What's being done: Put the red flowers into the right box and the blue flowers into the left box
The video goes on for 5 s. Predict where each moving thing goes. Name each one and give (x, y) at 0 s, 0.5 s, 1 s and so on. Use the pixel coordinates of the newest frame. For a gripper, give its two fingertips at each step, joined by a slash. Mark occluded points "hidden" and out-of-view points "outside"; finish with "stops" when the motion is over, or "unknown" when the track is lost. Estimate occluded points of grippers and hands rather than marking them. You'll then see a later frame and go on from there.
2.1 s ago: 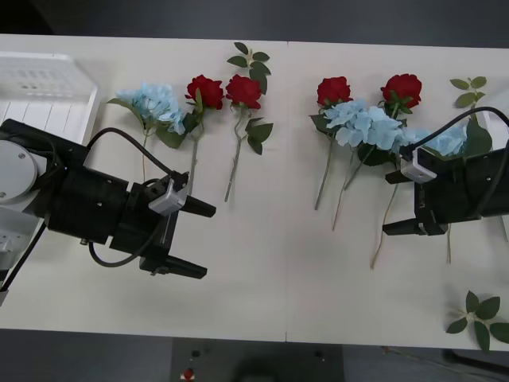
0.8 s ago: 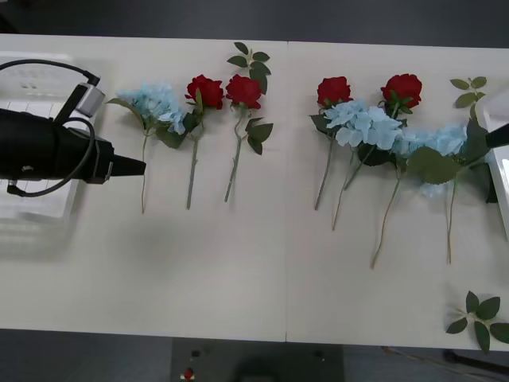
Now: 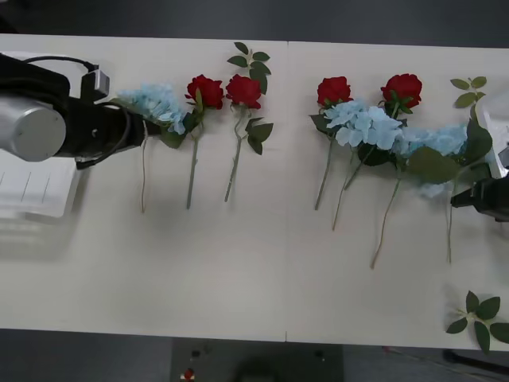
blue hydrangea flower: (150, 131) (150, 131) (150, 131) (150, 131) (150, 131) (152, 131) (154, 130) (124, 113) (61, 79) (21, 68) (46, 79)
blue hydrangea flower: (453, 174) (453, 174) (453, 174) (453, 174) (455, 174) (459, 153) (463, 113) (430, 81) (357, 53) (292, 38) (237, 39)
robot's left gripper: (157, 130)/(120, 143) (164, 130)/(125, 136) (159, 146)/(120, 149) (162, 152)/(123, 152) (172, 147)/(136, 148) (156, 147)/(152, 147) (155, 155)/(155, 155) (126, 122)/(126, 122) (52, 104)/(52, 104) outside (41, 94)/(41, 94)
robot's right gripper: (454, 206)/(493, 219) (437, 208)/(474, 220) (436, 202)/(474, 212) (430, 197)/(466, 208) (450, 204)/(463, 207) (454, 208)/(454, 208) (485, 162)/(485, 162) (480, 127)/(480, 127) (396, 84)/(396, 84) (311, 89)/(311, 89) (256, 76)/(256, 75)

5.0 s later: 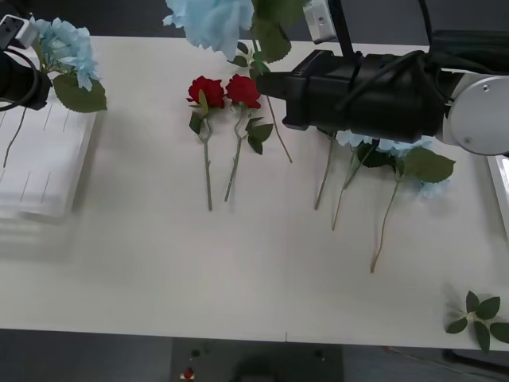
blue hydrangea flower: (49, 80) (5, 68) (8, 89) (12, 110) (16, 131) stops
blue hydrangea flower: (240, 40) (192, 22) (185, 18) (178, 14) (171, 10) stops
robot's left gripper: (41, 93)/(41, 93) outside outside (6, 123)/outside (39, 113)/(2, 116) (54, 68)/(42, 58) (102, 95)/(110, 80) (164, 114)/(172, 93) (189, 110)/(196, 88) (191, 106)/(196, 93) (193, 99)/(194, 99)
robot's right gripper: (259, 79)/(259, 79) (197, 64)/(197, 64) (171, 49)/(172, 49) stops

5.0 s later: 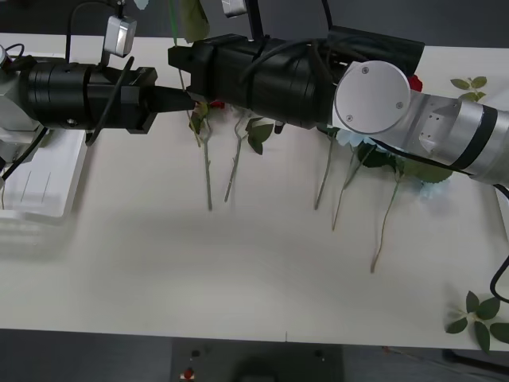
blue hydrangea flower: (171, 10) (173, 10) (173, 10) (94, 12) (46, 13) hidden hidden hidden (21, 111) stops
robot's left gripper: (193, 99)/(194, 99) (193, 99)/(194, 99) (193, 99)/(193, 99) (145, 84)/(145, 84) (28, 92)/(28, 91) outside outside outside outside outside (55, 87)/(40, 91)
robot's right gripper: (171, 49)/(172, 49) (156, 52)/(185, 46) (169, 55)/(209, 49) (265, 69)/(288, 68) (363, 93)/(392, 118) (377, 177)/(423, 194) (386, 196)/(430, 216) (370, 204)/(412, 221) (374, 207)/(415, 224) (373, 213)/(411, 233) (377, 197)/(414, 217)

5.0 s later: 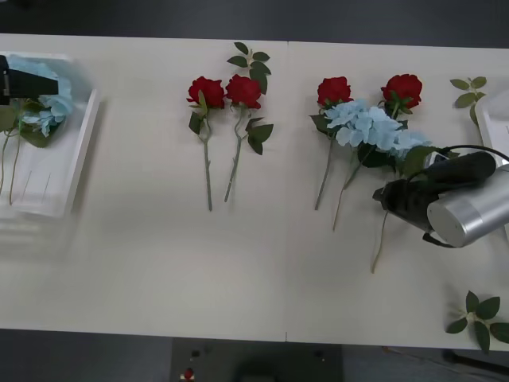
blue hydrangea flower: (402, 181) (402, 181) (404, 184) (412, 166) (473, 140) (490, 139) (472, 151) (460, 166) (454, 168) (456, 173) (471, 183)
robot's left gripper: (55, 87)/(40, 91) (156, 128)/(130, 126) (196, 116)/(169, 123) (215, 123)/(185, 125) (217, 128)/(186, 131) (213, 128)/(183, 129) (215, 133)/(186, 132) (209, 135)/(180, 131) (232, 139)/(204, 131) (219, 136)/(203, 131) (208, 134)/(207, 133)
robot's right gripper: (377, 197)/(414, 217) (375, 209)/(407, 224) (392, 216)/(392, 216) (404, 197)/(404, 197) (485, 170)/(485, 171) (505, 172)/(506, 173) (482, 192)/(482, 192) (458, 201)/(458, 201) (442, 208)/(452, 208) (425, 202)/(465, 206) (457, 172)/(501, 180)

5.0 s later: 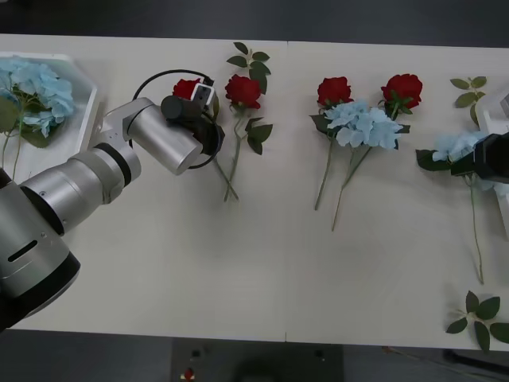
red rose: (203, 127) (201, 129) (201, 129) (201, 129) (201, 129) (201, 129) (206, 127) (202, 126) (189, 134) (169, 145) (161, 149)
robot's left gripper: (208, 134)/(207, 133) (212, 136)/(196, 130) (211, 135)/(185, 125) (213, 131)/(187, 119) (213, 129)/(187, 120) (217, 132)/(191, 126) (214, 130)/(201, 128) (207, 129)/(206, 129) (194, 136)/(194, 136) (166, 142)/(160, 141) (180, 155)/(143, 146)
robot's right gripper: (457, 172)/(501, 180) (455, 168)/(499, 169) (450, 139)/(485, 144) (418, 151)/(450, 157) (395, 146)/(426, 151) (389, 136)/(420, 142) (389, 136)/(420, 142) (390, 136)/(422, 142) (390, 136)/(422, 142) (388, 136)/(419, 142) (391, 117)/(420, 127)

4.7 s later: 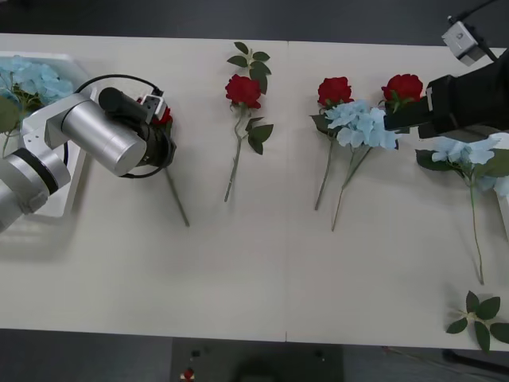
red rose: (161, 149) (161, 149) (161, 149) (161, 148) (157, 145) (143, 92) (142, 82) (192, 81) (228, 104) (237, 113) (241, 116)
robot's left gripper: (169, 152)/(150, 147) (183, 143)/(147, 137) (177, 135)/(142, 129) (162, 132)/(158, 131) (163, 128)/(163, 127) (150, 71)/(149, 71) (153, 55)/(153, 55) (208, 49)/(208, 49) (240, 76)/(240, 76) (259, 100)/(258, 100) (259, 98)/(258, 98)
robot's right gripper: (388, 123)/(418, 132) (391, 117)/(420, 127) (391, 117)/(421, 127) (393, 117)/(422, 127) (389, 100)/(418, 113) (395, 31)/(406, 70) (355, 53)/(358, 109) (303, 144)/(315, 182) (259, 146)/(274, 175) (222, 157)/(247, 170) (208, 169)/(234, 178)

